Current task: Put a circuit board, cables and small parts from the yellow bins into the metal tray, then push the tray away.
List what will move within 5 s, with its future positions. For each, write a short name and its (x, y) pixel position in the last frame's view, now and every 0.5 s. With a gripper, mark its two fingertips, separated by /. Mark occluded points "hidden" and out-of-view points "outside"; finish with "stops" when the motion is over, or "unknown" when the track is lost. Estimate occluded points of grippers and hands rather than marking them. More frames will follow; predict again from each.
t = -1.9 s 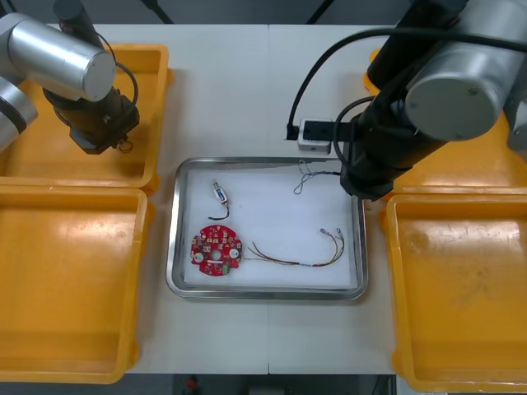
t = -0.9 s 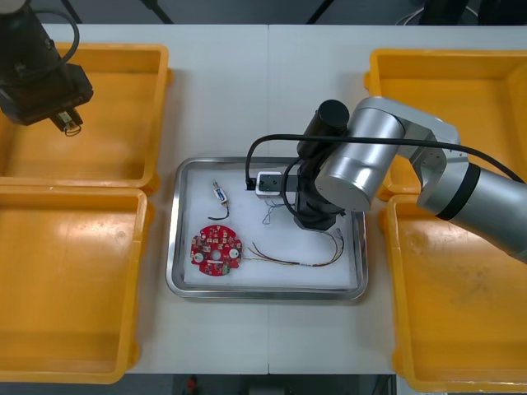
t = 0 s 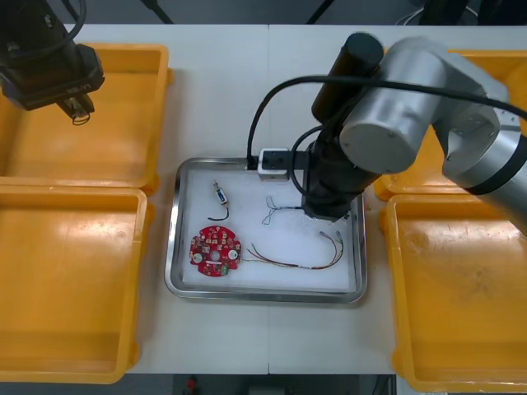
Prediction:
small yellow solenoid: (77, 111) (112, 126) (167, 143) (213, 171) (232, 192) (242, 198) stops
left gripper: (73, 118)/(92, 111) (107, 128)/(124, 123) (160, 147)/(175, 139) (207, 174)/(219, 167) (226, 195)/(237, 188) (236, 201)/(245, 193) (239, 204)/(249, 197) (237, 206)/(250, 196) (221, 191)/(241, 177) (205, 177)/(233, 159) (167, 156)/(200, 136)
right gripper: (311, 214)/(312, 199) (362, 158)/(356, 151) (419, 123)/(415, 114) (478, 136)/(476, 126) (508, 173)/(506, 163) (509, 206)/(506, 196) (511, 219)/(509, 208) (505, 205)/(502, 195) stops

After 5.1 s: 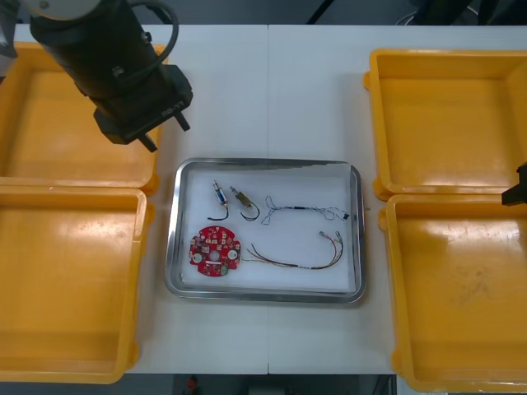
metal tray: (266, 230) (266, 230) (266, 230) (266, 230) (266, 230) (266, 230) (266, 230) (267, 227) (268, 224) (262, 202) (257, 167)
thin blue-black cable: (305, 211) (305, 211) (305, 211) (305, 211) (305, 211) (305, 211) (305, 211) (307, 210) (309, 208) (303, 186) (293, 151)
small yellow solenoid: (245, 202) (245, 202) (245, 202) (245, 202) (245, 202) (245, 202) (245, 202) (248, 198) (251, 195) (245, 176) (236, 145)
red circuit board: (215, 251) (215, 251) (215, 251) (215, 251) (215, 251) (215, 251) (215, 251) (216, 246) (217, 240) (213, 221) (208, 189)
small blue solenoid: (220, 199) (220, 199) (220, 199) (220, 199) (220, 199) (220, 199) (220, 199) (224, 195) (228, 190) (221, 172) (213, 144)
red, yellow and black cable: (297, 255) (297, 255) (297, 255) (297, 255) (297, 255) (297, 255) (297, 255) (298, 254) (299, 252) (294, 229) (287, 191)
left gripper: (153, 151)/(187, 129) (90, 136)/(128, 128) (45, 165)/(85, 161) (19, 198)/(56, 193) (0, 231)/(30, 224) stops
right gripper: (505, 205)/(502, 195) (492, 207)/(488, 197) (402, 218)/(397, 209) (337, 246)/(333, 237) (284, 284)/(282, 272) (278, 302)/(278, 286) (278, 303)/(278, 290) (278, 300)/(278, 290) (278, 298)/(278, 290) (274, 271)/(274, 264) (270, 231)/(270, 224)

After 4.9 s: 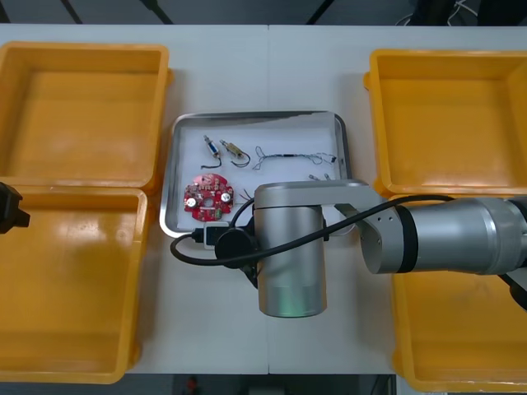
metal tray: (257, 174) (255, 138) (254, 109) (254, 85) (255, 77) stops
thin blue-black cable: (294, 157) (291, 125) (289, 98) (287, 75) (287, 65) stops
small yellow solenoid: (236, 152) (236, 118) (235, 91) (235, 67) (235, 59) stops
red circuit board: (208, 197) (209, 160) (208, 131) (209, 106) (210, 97) stops
small blue solenoid: (212, 151) (214, 116) (213, 89) (214, 66) (214, 58) stops
red, yellow and black cable: (287, 198) (284, 161) (282, 131) (281, 105) (281, 97) stops
right gripper: (271, 239)/(271, 232) (268, 199)/(268, 193) (268, 166)/(268, 160) (268, 139)/(268, 132) (268, 130)/(268, 123) (270, 136)/(270, 122) (283, 148)/(282, 135) (317, 162)/(314, 153) (381, 163)/(375, 154) (445, 171)/(442, 161) (478, 192)/(475, 182)

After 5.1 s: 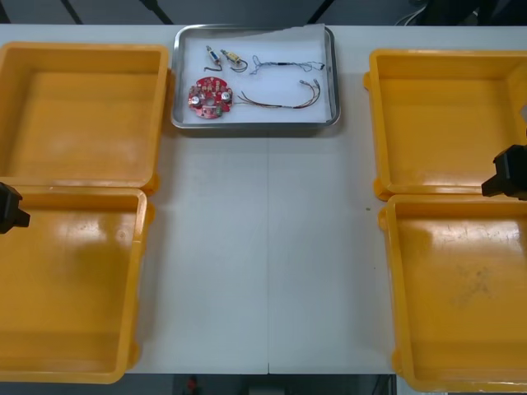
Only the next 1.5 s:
right gripper: (484, 196)/(482, 186) (484, 208)/(481, 198) stops

